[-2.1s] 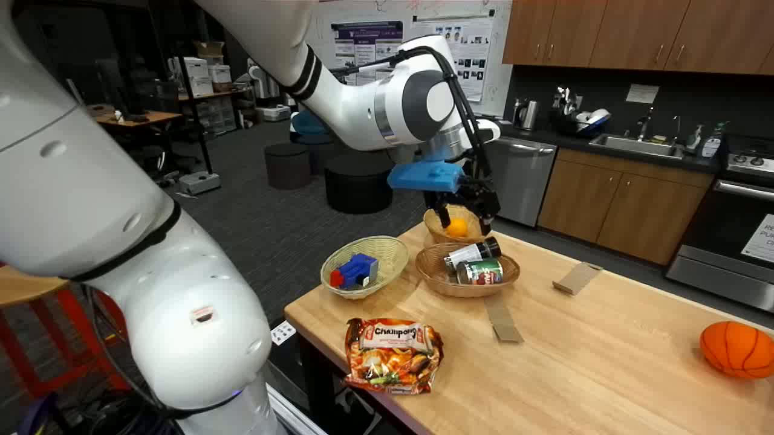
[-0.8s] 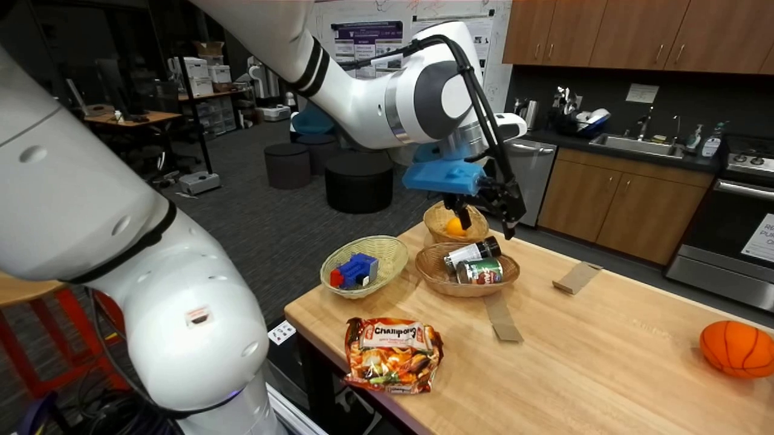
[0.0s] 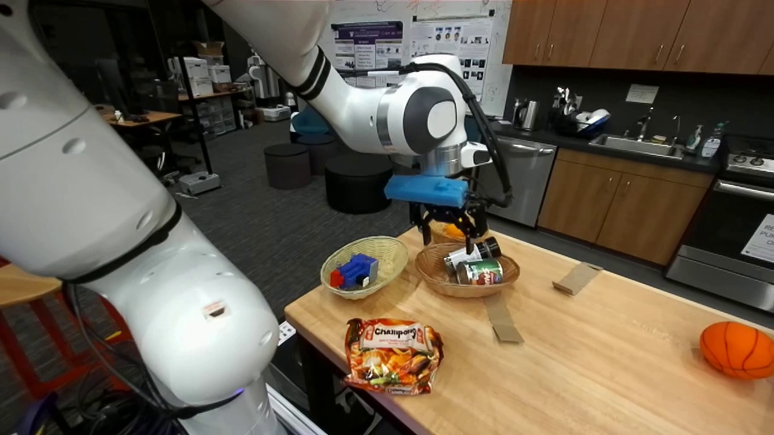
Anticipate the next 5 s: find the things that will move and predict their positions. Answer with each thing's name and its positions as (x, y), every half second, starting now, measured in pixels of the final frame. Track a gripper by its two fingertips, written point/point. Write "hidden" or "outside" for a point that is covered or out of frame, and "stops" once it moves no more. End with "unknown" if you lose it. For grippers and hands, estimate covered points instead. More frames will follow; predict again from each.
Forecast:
gripper: (469, 253)/(430, 245) (482, 267)/(439, 262) (489, 256)/(446, 253) (477, 255)/(436, 250) (461, 249)/(421, 243) (485, 230)/(445, 226) (501, 170)/(461, 175) (470, 131)/(436, 139) (495, 146)/(459, 155) (515, 156)/(478, 162) (468, 153)/(435, 155)

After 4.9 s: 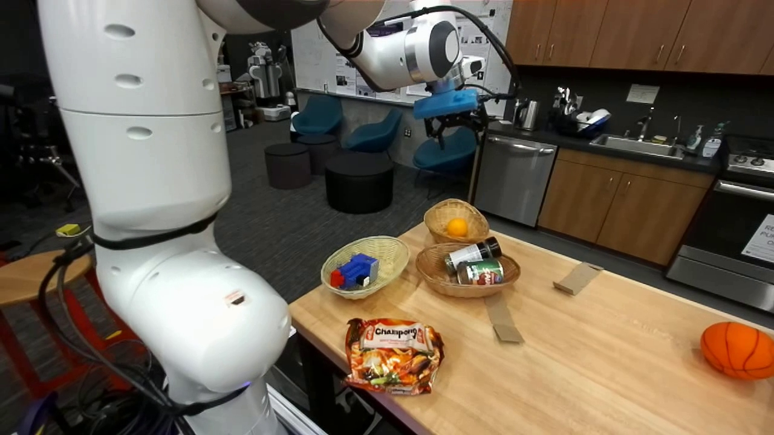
gripper: (478, 145)/(445, 149) (465, 174)/(431, 174) (470, 185)/(437, 185) (472, 200)/(441, 199) (481, 216)/(450, 214) (476, 222)/(446, 219) (469, 220)/(439, 215) (468, 227)/(439, 222) (472, 230)/(443, 225) (485, 224)/(455, 219) (478, 222)/(448, 217)

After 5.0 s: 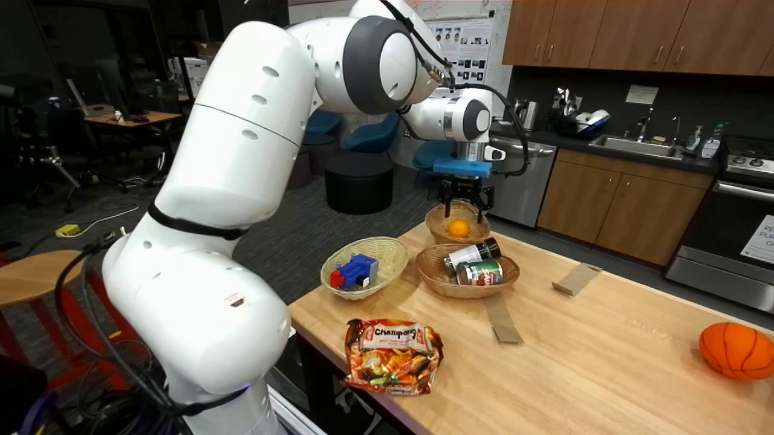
orange fruit: (458, 228) (458, 228) (457, 228) (454, 226) (473, 206) (507, 183) (518, 204) (506, 245) (490, 284) (483, 317) (485, 336)
gripper: (478, 222)/(448, 217) (469, 226)/(440, 219) (467, 233)/(441, 226) (463, 233)/(447, 229) (479, 215)/(462, 212) (522, 186)/(501, 186) (535, 211)/(513, 208) (520, 261)/(499, 254) (494, 296)/(476, 285) (488, 302)/(468, 288) (492, 301)/(464, 282)

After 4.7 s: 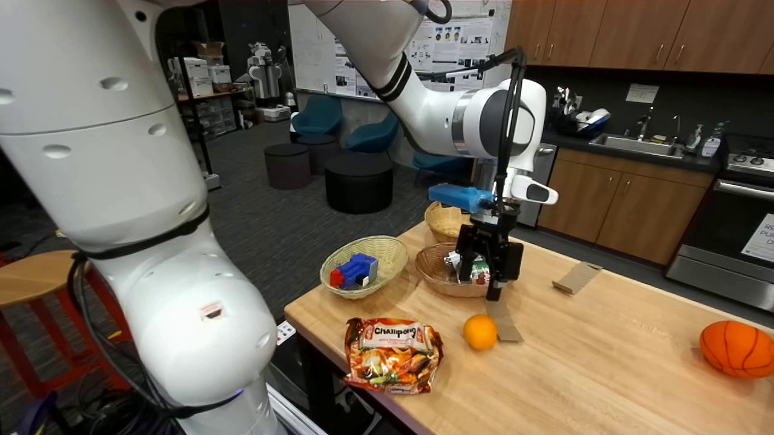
orange fruit: (480, 332) (489, 338) (498, 344) stops
gripper: (490, 301)/(464, 283) (496, 301)/(468, 281) (530, 252)/(496, 239) (547, 226)/(511, 218) (547, 227)/(511, 219) (546, 228)/(511, 220) (556, 243)/(522, 232) (594, 256)/(558, 244) (650, 288)/(607, 271) (655, 292)/(612, 275) (655, 292)/(612, 275)

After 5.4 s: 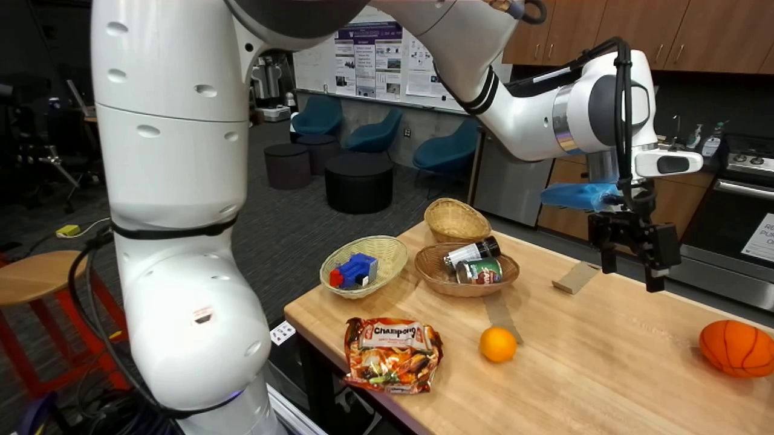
plush toy basketball: (738, 349) (738, 349) (741, 348) (751, 346) (761, 346) (767, 350) (770, 343) (772, 329) (762, 284) (726, 228) (673, 206)
gripper: (655, 292)/(612, 275) (677, 306)/(633, 286) (773, 345)/(713, 320) outside/(766, 314) outside/(749, 306) outside/(741, 324) outside/(757, 335) outside/(768, 326) outside/(756, 276) (748, 215)/(716, 215) (683, 196)/(656, 196)

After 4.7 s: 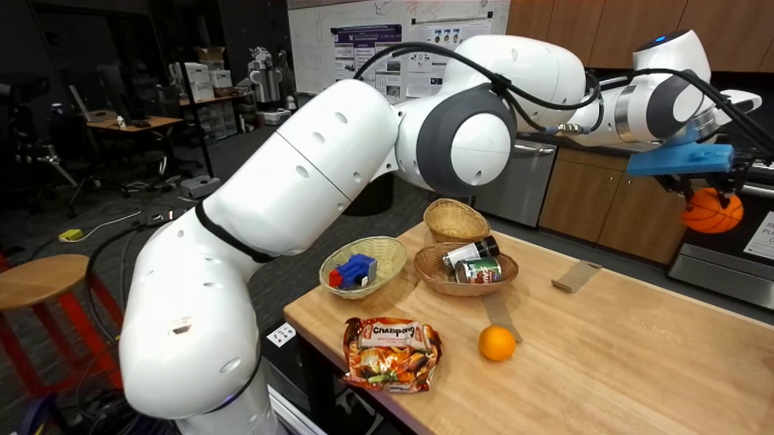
plush toy basketball: (712, 210) (654, 204) (610, 215) (580, 221) (555, 207) (518, 181) (496, 177) (483, 183) (469, 187) (463, 199) (456, 210)
gripper: (727, 204)/(697, 204) (665, 197)/(639, 196) (618, 209)/(594, 207) (590, 223)/(566, 222) (573, 204)/(551, 208) (521, 170)/(504, 177) (508, 171)/(492, 178) (492, 176)/(476, 182) (469, 176)/(455, 182) (452, 195)/(439, 201) (457, 209)/(444, 215)

